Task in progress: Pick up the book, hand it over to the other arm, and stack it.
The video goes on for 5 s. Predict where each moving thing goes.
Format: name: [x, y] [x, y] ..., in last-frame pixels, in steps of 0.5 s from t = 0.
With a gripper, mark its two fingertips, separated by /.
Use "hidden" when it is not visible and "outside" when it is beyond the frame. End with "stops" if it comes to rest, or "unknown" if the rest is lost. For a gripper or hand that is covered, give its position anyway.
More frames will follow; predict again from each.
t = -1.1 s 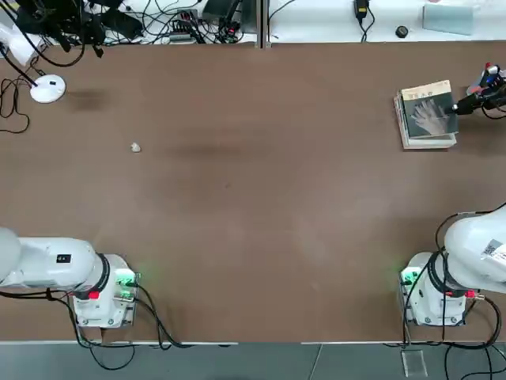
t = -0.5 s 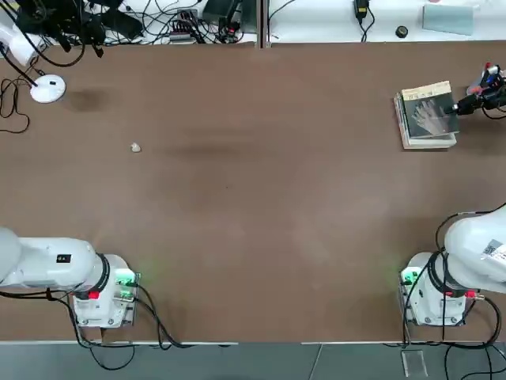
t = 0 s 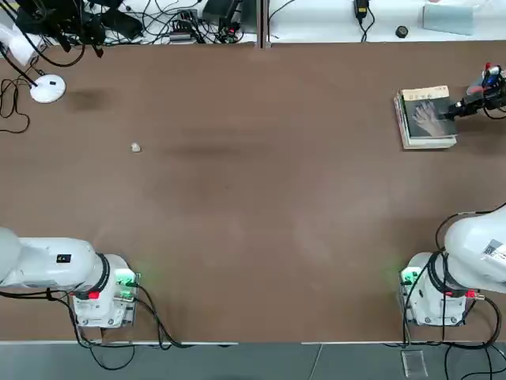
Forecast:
left gripper: [67, 51]/[100, 56] [67, 51]/[100, 56] [66, 46]/[99, 51] [64, 41]/[97, 47] [62, 36]/[96, 42] [62, 35]/[95, 39] [61, 33]/[95, 37] [59, 31]/[92, 35] [55, 28]/[88, 32] stops
right gripper: [441, 115]/[444, 117] [444, 118]/[448, 120] [454, 105]/[458, 110] [463, 92]/[469, 100] [472, 78]/[480, 90] [468, 67]/[484, 75] [465, 55]/[487, 59] [447, 42]/[475, 47] [433, 25]/[467, 29] [447, 13]/[484, 15] [459, 9]/[498, 12]

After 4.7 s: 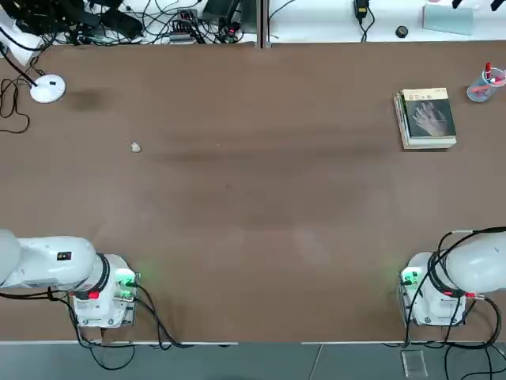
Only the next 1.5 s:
right gripper: [455, 8]/[493, 10] [463, 10]/[501, 13] [454, 24]/[491, 24] [452, 27]/[489, 26]

